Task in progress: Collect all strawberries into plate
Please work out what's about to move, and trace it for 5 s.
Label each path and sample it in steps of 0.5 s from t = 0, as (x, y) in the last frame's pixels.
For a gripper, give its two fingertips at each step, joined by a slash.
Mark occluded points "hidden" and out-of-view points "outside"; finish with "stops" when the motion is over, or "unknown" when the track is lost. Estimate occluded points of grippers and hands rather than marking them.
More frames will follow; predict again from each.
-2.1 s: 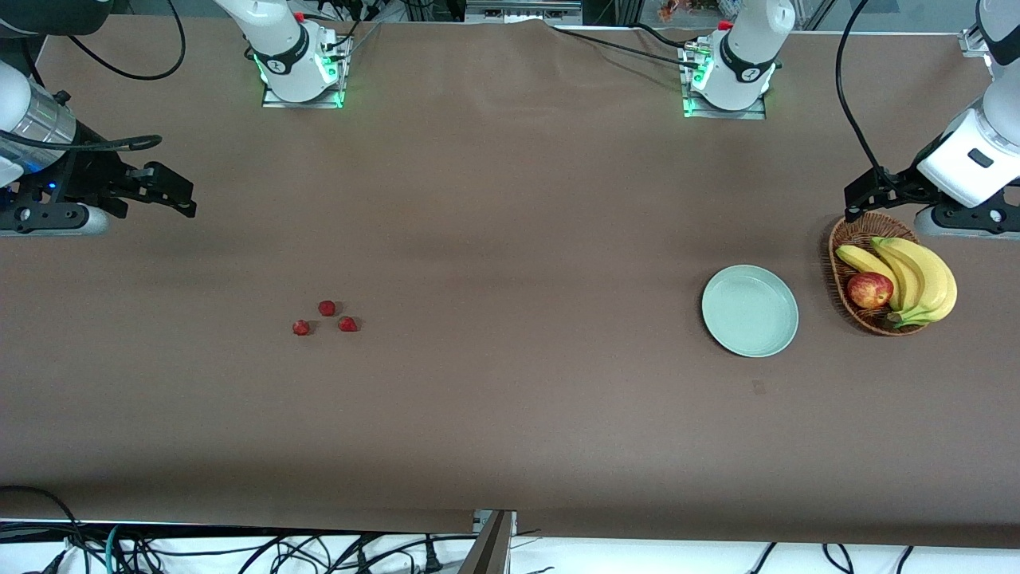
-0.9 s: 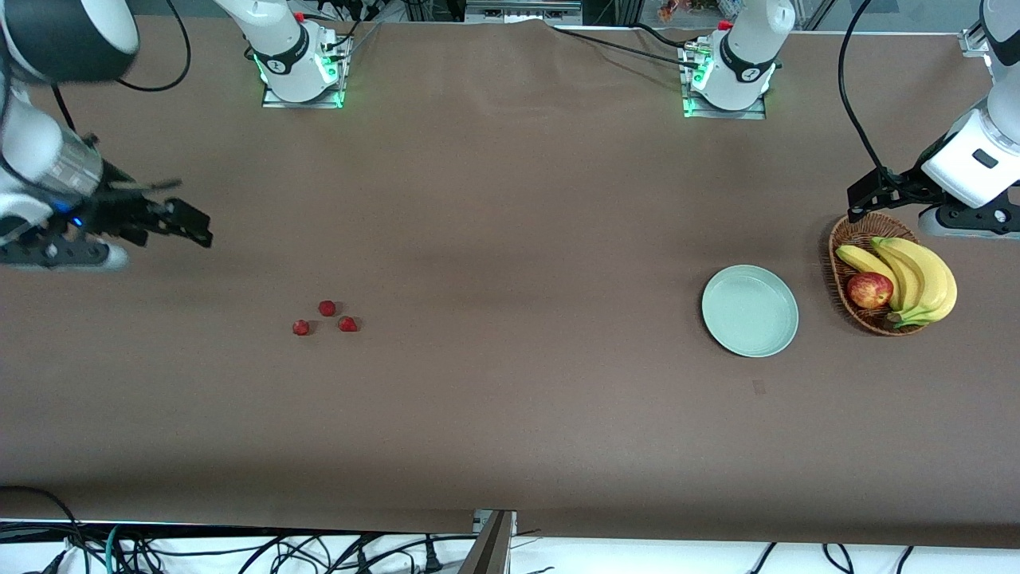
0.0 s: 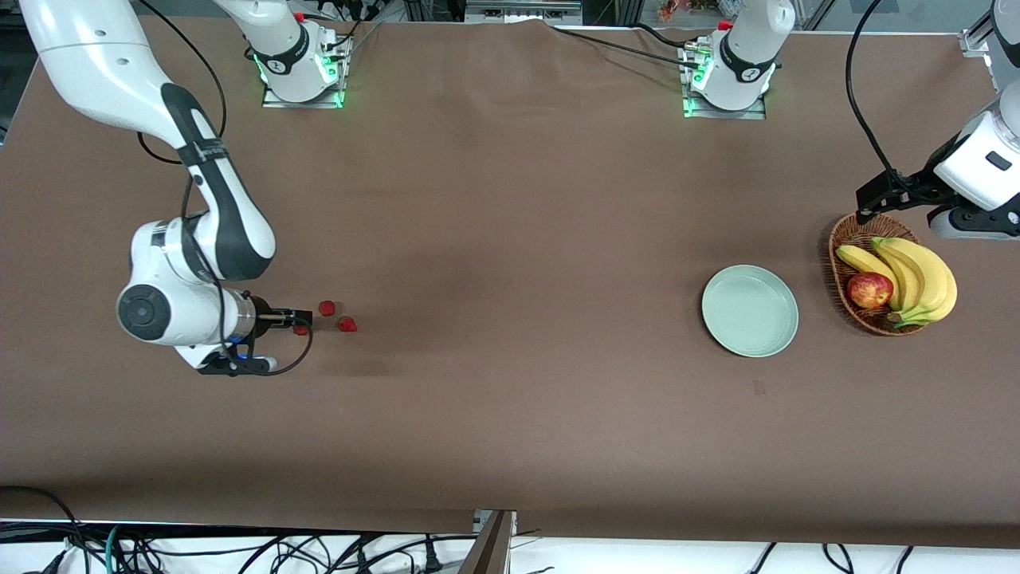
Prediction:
red strawberry: (301, 328) (301, 328) (301, 328) (294, 334) (288, 339) (341, 330) (470, 296) (586, 265) (612, 262) (619, 271) (633, 279)
robot's right gripper: (263, 320)/(306, 320) (273, 327)/(312, 326) (283, 325)/(311, 324) (290, 325)/(304, 325) (281, 335)/(295, 335) (331, 326)/(346, 326) (471, 287)/(486, 289) (584, 263)/(597, 265) (611, 258)/(623, 260) (603, 262)/(625, 266) (582, 278)/(613, 286)

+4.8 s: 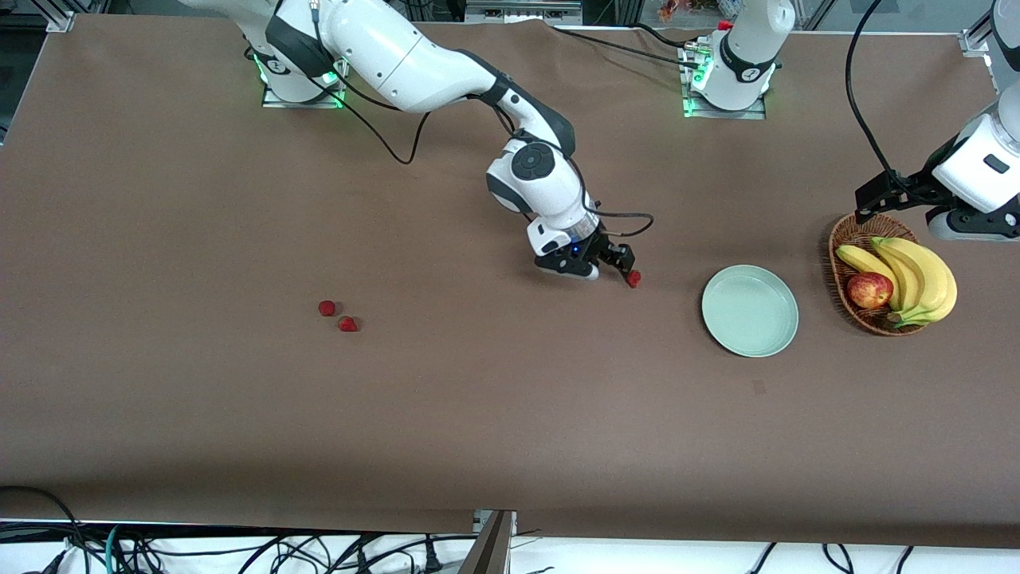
red strawberry: (633, 279) (632, 280) (632, 280) (631, 281) (631, 281) hidden hidden hidden hidden (735, 301) (728, 294)
red strawberry: (347, 325) hidden hidden hidden hidden (347, 325) (347, 325) (347, 325) (351, 326) (359, 327) (416, 316)
robot's left gripper: (859, 218)/(923, 220) (857, 219)/(921, 221) (844, 224)/(906, 227) (756, 226)/(810, 234) (674, 263)/(722, 262) (614, 281)/(653, 272) (610, 282)/(639, 275) (625, 282)/(638, 279) (705, 301)/(721, 299) (733, 319)/(758, 320) (722, 319)/(768, 321)
robot's right gripper: (597, 268)/(625, 274) (526, 299)/(562, 308) (420, 326)/(460, 328) (326, 338)/(366, 330) (326, 337)/(365, 324) (325, 330)/(363, 317) (327, 329)/(363, 315) (335, 326)/(361, 316) (339, 324)/(357, 317) (346, 324)/(360, 319) (403, 318)/(417, 316)

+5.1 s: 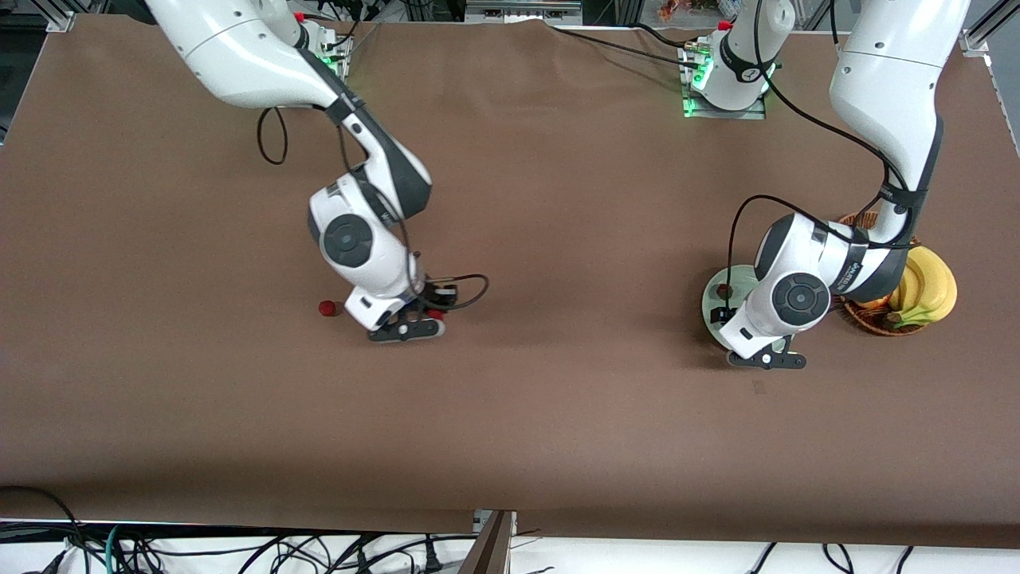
red strawberry: (435, 312) (515, 296) (557, 286) (595, 277) (634, 268) (652, 274) hidden hidden hidden hidden hidden
robot's left gripper: (723, 319)/(768, 321) (730, 321)/(776, 322) (728, 333)/(773, 332) (698, 335)/(737, 327) (677, 326)/(714, 315) (647, 294)/(683, 279) (635, 271)/(670, 258) (634, 280)/(668, 267) (642, 276)/(656, 272) (681, 280)/(697, 276) (751, 294)/(767, 296)
robot's right gripper: (427, 312)/(441, 310) (509, 290)/(523, 292) (577, 279)/(590, 282) (600, 272)/(619, 276) (576, 279)/(610, 288) (464, 295)/(508, 302) (345, 287)/(395, 285) (296, 287)/(346, 279) (299, 305)/(345, 298) (301, 313)/(343, 307) (307, 316)/(343, 311)

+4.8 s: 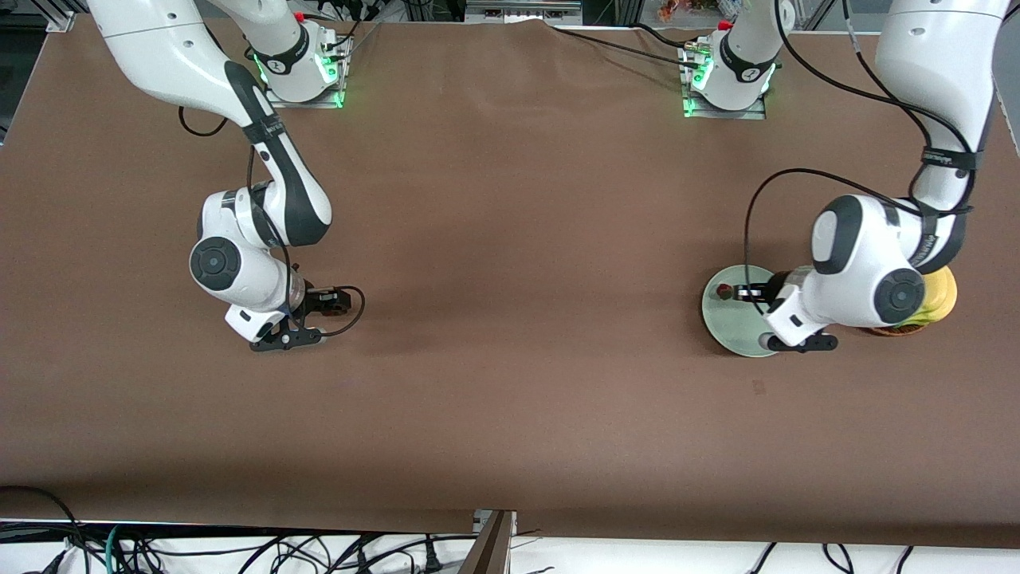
red strawberry: (327, 308) (327, 308) (328, 310) (359, 315) (446, 299) (548, 277) (588, 270) (598, 270) (607, 258) stops
robot's left gripper: (734, 292)/(751, 292) (748, 294)/(779, 298) (742, 298)/(781, 305) (742, 300)/(782, 308) (742, 296)/(783, 305) (727, 296)/(769, 302) (695, 295)/(735, 294) (666, 297)/(707, 292) (639, 299)/(678, 289) (606, 283)/(642, 269) (591, 270)/(626, 254)
robot's right gripper: (303, 315)/(342, 310) (313, 312)/(343, 308) (322, 307)/(336, 304) (343, 310)/(357, 308) (458, 299)/(472, 299) (546, 275)/(559, 278) (587, 264)/(600, 267) (585, 271)/(613, 279) (496, 298)/(534, 309) (413, 296)/(459, 300) (343, 266)/(396, 265)

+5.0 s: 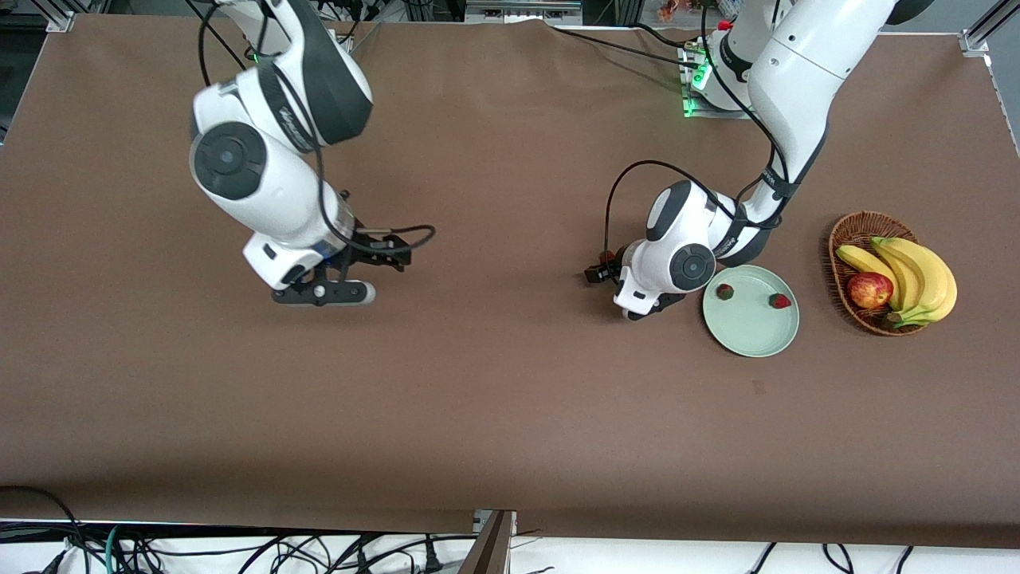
red strawberry: (607, 258) hidden hidden hidden hidden (739, 333) (720, 306) stops
robot's left gripper: (591, 270)/(627, 254) (588, 262)/(615, 251) (597, 261)/(609, 256) (641, 282)/(655, 277) (728, 307)/(743, 308) (723, 311)/(764, 314) (767, 318)/(818, 320) (853, 265)/(920, 263) (859, 248)/(922, 252) (835, 205)/(904, 211) (845, 211)/(912, 215)
robot's right gripper: (345, 267)/(398, 266) (286, 254)/(342, 248) (230, 235)/(286, 228) (203, 211)/(262, 204) (182, 213)/(242, 208) (150, 211)/(212, 207) (128, 213)/(190, 213) stops

